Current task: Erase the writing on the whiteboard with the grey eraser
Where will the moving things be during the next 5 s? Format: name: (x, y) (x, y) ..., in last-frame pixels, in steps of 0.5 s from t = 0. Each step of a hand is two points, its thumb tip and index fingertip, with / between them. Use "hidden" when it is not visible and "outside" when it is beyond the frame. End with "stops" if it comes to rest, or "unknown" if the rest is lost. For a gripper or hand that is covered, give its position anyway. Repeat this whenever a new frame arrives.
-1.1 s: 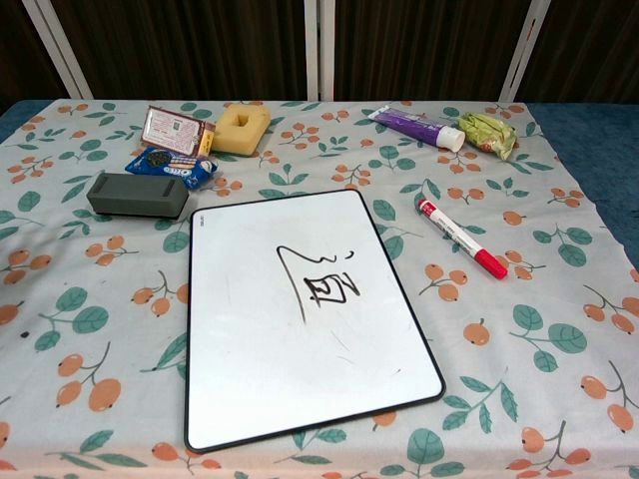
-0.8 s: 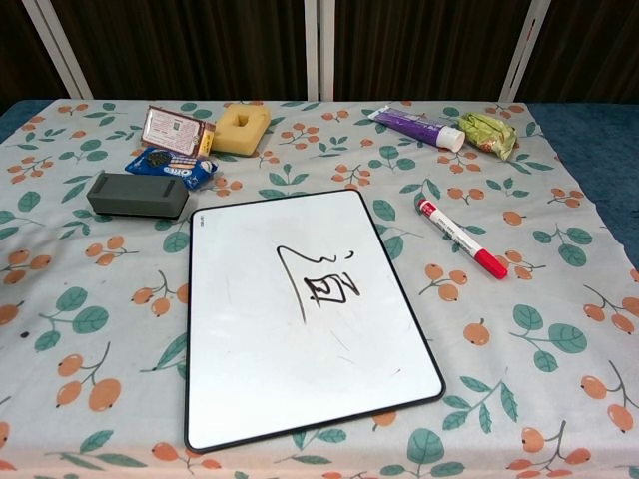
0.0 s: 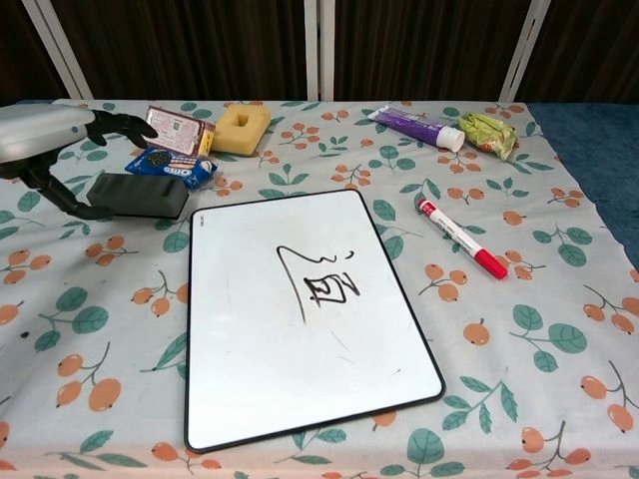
grey eraser: (138, 196) (138, 196) (138, 196) (134, 193) (185, 187) (266, 258) (305, 323) (312, 312) (300, 257) (306, 241) (330, 266)
five-fingered robot hand: (112, 213)/(156, 135) (106, 208)/(152, 166) (110, 211)/(151, 176) (126, 203)/(147, 173) (175, 201)/(198, 165) (249, 274)/(282, 234) (286, 340)/(324, 297) (295, 328)/(331, 288) (287, 273)/(315, 236) (295, 258)/(320, 220) (319, 284)/(346, 244)

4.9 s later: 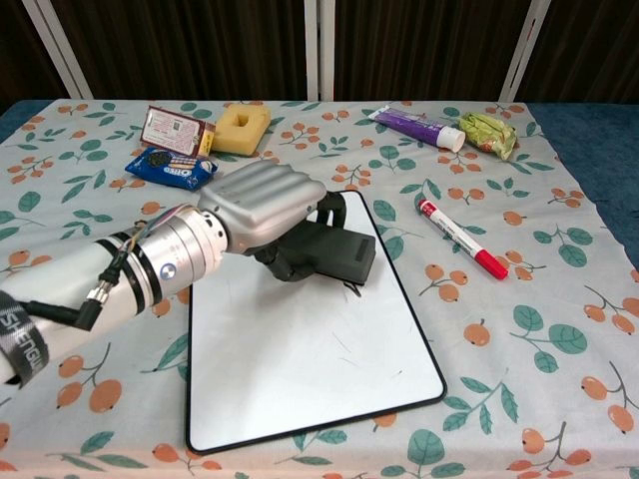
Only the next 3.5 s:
grey eraser: (323, 251) (359, 323) (335, 283) (253, 215) (161, 165) (108, 197) (116, 205) (116, 205)
five-fingered robot hand: (313, 269)/(337, 231) (344, 340)/(379, 298) (323, 300)/(353, 261) (244, 232)/(267, 194) (157, 185)/(175, 144) (105, 215)/(121, 176) (100, 232)/(134, 149) (43, 211)/(22, 86)

